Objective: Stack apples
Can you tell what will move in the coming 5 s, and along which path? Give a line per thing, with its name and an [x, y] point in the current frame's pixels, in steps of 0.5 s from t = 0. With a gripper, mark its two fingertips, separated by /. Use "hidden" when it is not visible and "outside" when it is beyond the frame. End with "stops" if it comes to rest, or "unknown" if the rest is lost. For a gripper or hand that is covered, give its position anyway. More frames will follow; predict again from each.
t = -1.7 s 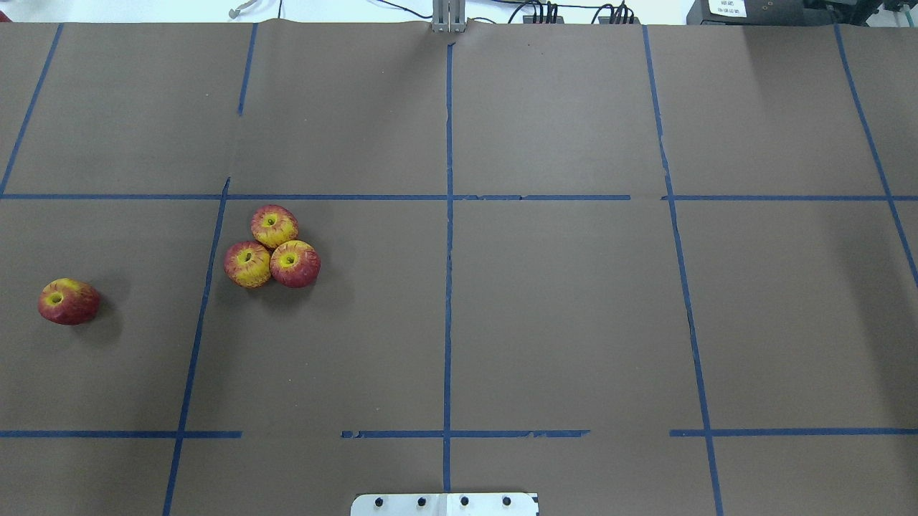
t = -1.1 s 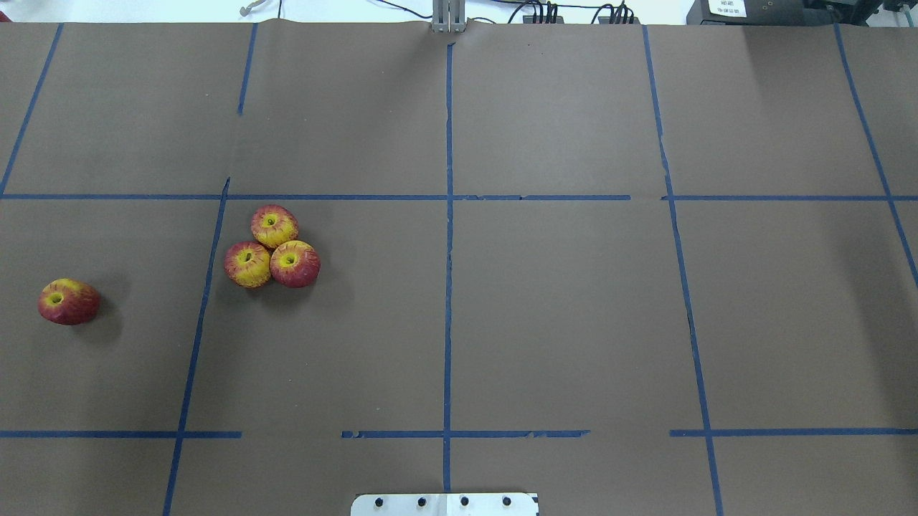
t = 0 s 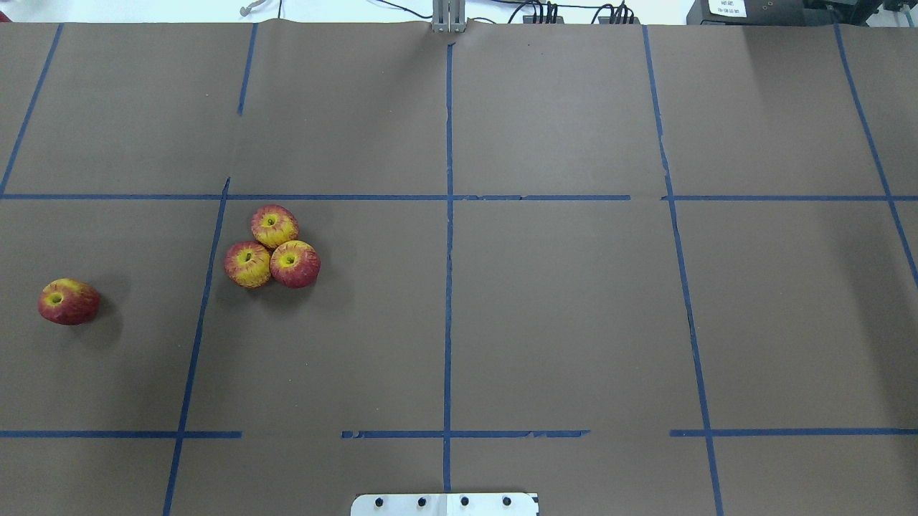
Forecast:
red-yellow apple: [69, 301] [69, 301] [69, 301] [69, 301] [70, 301] [73, 300] [89, 291] [160, 252] [239, 236] [255, 239] [254, 239]
robot's left gripper: outside [9, 240]/[58, 246] [36, 268]/[89, 270] [16, 277]/[68, 282] [36, 288]/[86, 294] [46, 295]/[96, 301] [72, 286]/[109, 292] [144, 240]/[181, 239] [231, 233]/[270, 229] [239, 239]/[279, 234] [238, 235]/[278, 230]

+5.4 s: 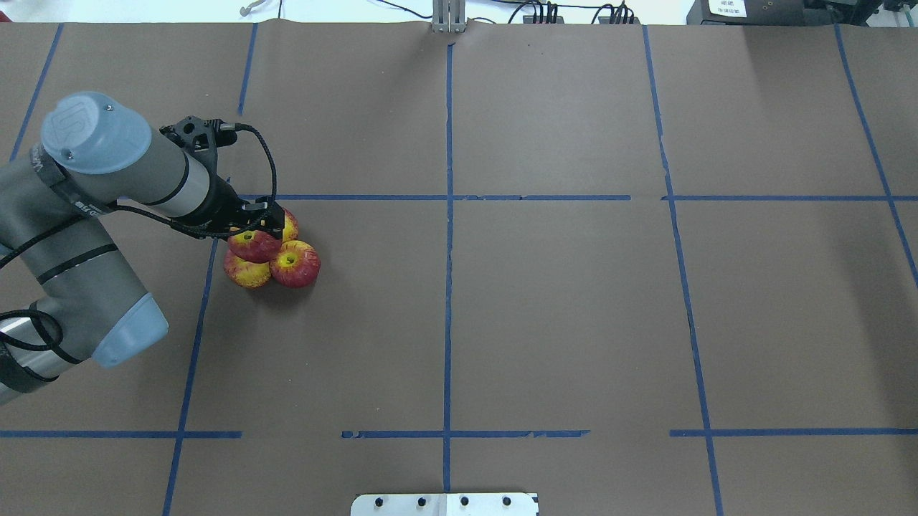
robot's left gripper: [237, 236]/[277, 232] [237, 237]/[277, 232] [240, 243]/[282, 239] [232, 242]/[285, 238] [190, 199]/[247, 195] [53, 156]/[112, 163] outside outside outside outside outside

